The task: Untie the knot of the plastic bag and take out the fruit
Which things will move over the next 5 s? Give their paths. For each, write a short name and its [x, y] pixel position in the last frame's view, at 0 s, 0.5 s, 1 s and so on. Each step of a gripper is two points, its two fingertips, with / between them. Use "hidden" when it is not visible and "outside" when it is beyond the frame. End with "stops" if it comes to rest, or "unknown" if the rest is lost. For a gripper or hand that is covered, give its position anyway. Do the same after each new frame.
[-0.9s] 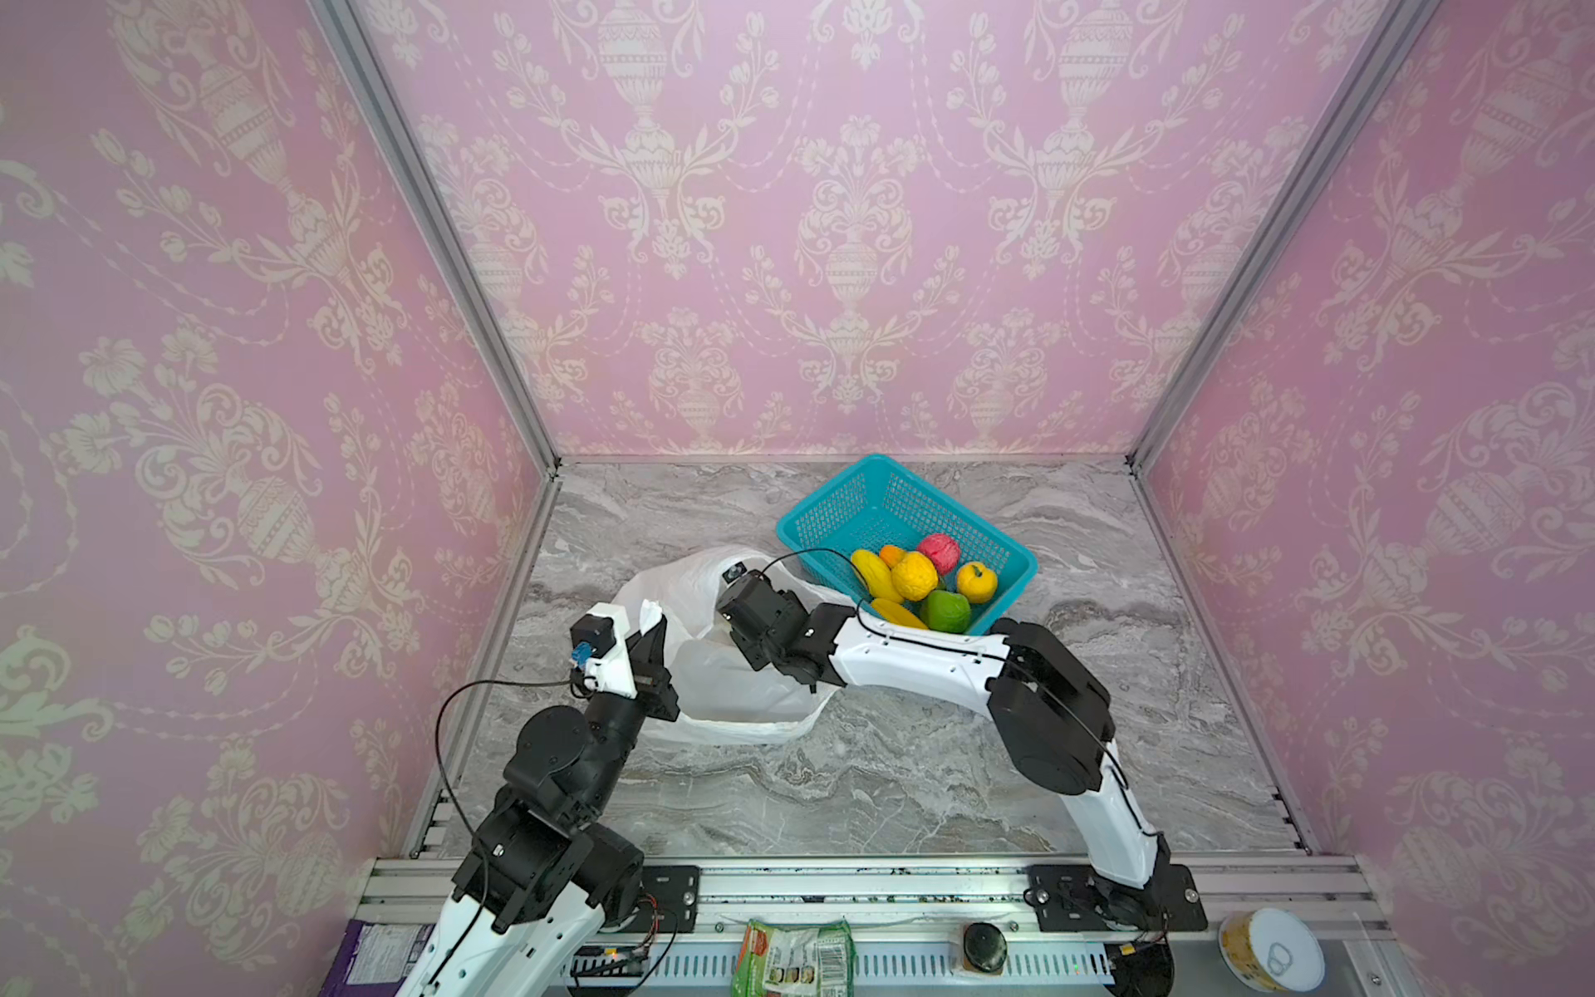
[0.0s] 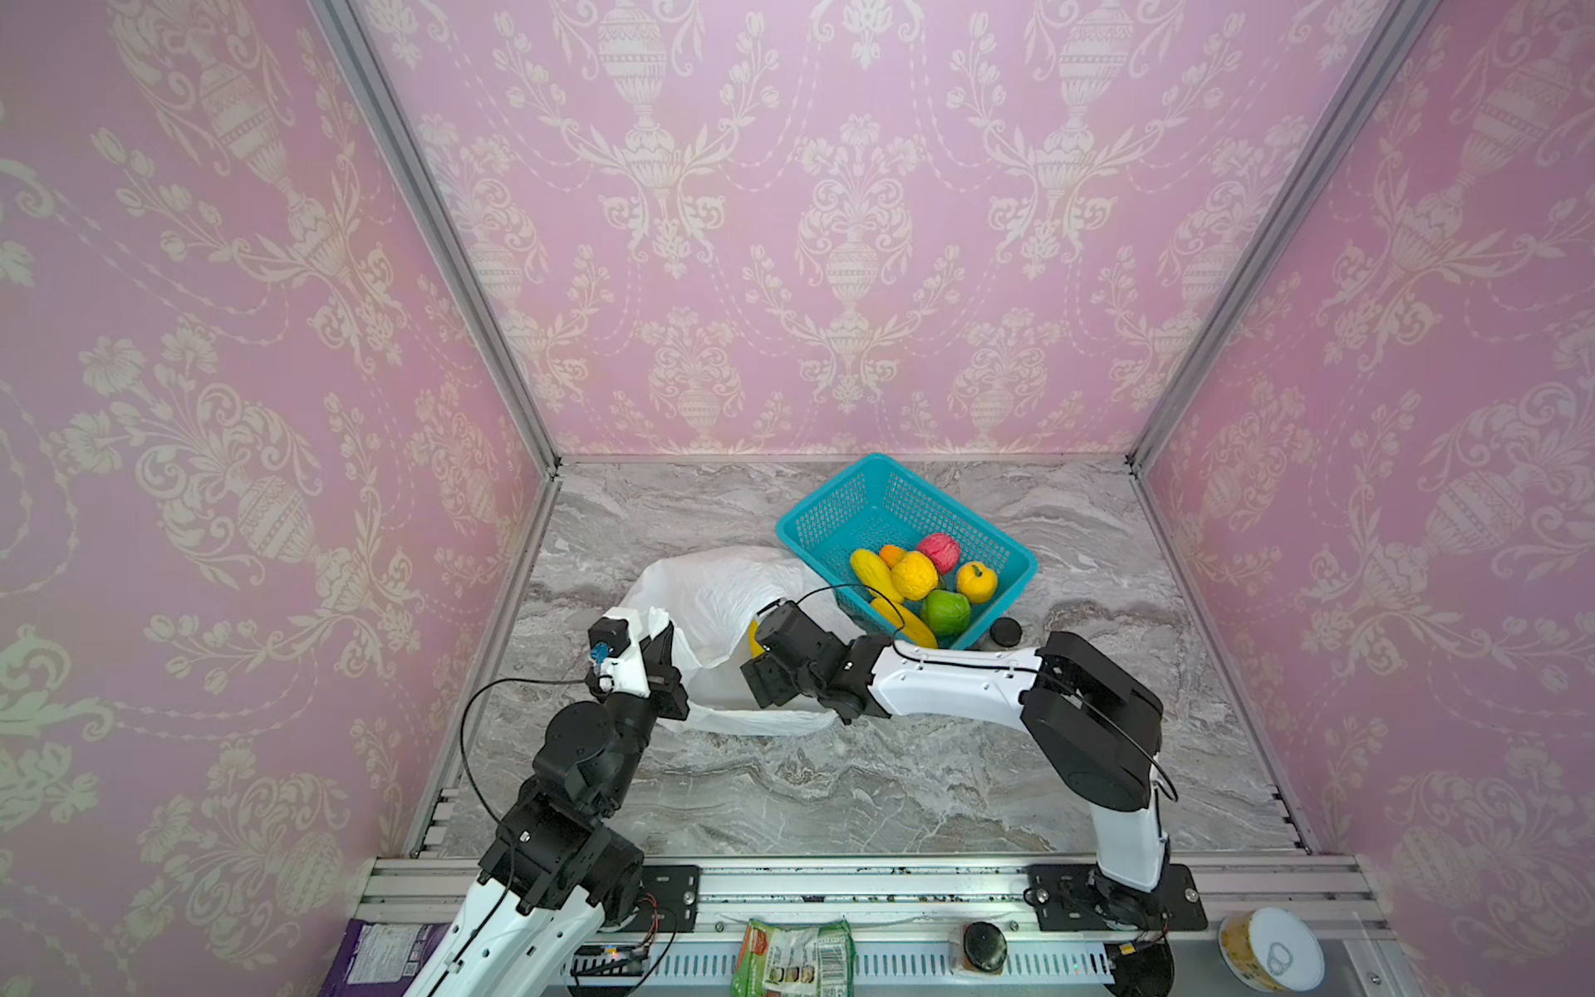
white plastic bag: [728, 641] [730, 643] [732, 645] [735, 644] [737, 641] [739, 617] [721, 555] [722, 524] [695, 539] stops
long yellow fruit: [758, 641] [764, 643] [771, 645] [792, 635] [815, 621] [894, 537] [891, 501] [862, 511] [851, 546] stops
robot's left gripper: [670, 625]/[671, 625] [680, 643]/[681, 643] [690, 653]/[691, 653] [676, 641]/[677, 641] [670, 630]/[671, 630] [640, 581]/[642, 581] [629, 387]/[631, 386] [653, 506]/[655, 506] [656, 541]/[666, 540] [614, 555]/[679, 545] [556, 644]/[623, 617]
robot's right gripper: [748, 670]/[794, 640] [756, 687]/[787, 667] [756, 659]/[775, 648] [795, 708]/[807, 696] [808, 696]/[817, 682] [906, 565]/[918, 562] [874, 523]/[883, 524] [864, 536]/[877, 537] [852, 533]/[895, 535] [904, 528]/[960, 533] [972, 533]/[1031, 547]

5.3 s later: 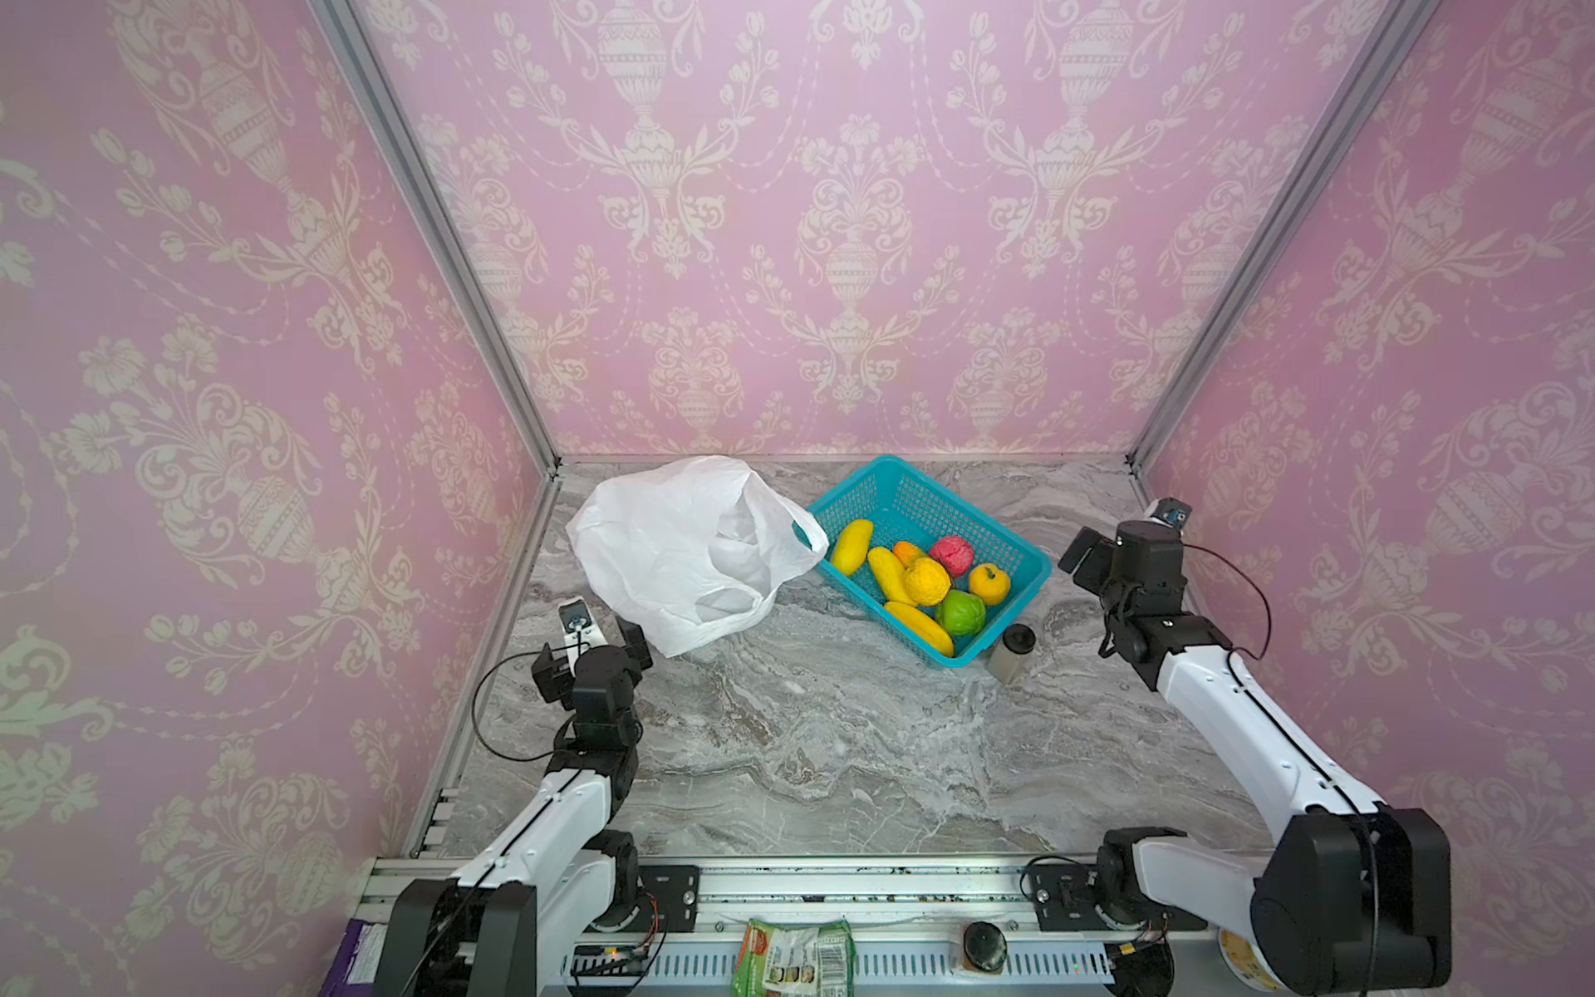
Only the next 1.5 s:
robot's left gripper: [550, 645]/[616, 620] [584, 611]/[647, 598] [607, 609]/[668, 602] [614, 594]/[673, 589]
robot's right gripper: [1080, 538]/[1142, 569] [1082, 600]/[1141, 629] [1030, 597]/[1090, 606] [1027, 593]/[1087, 599]

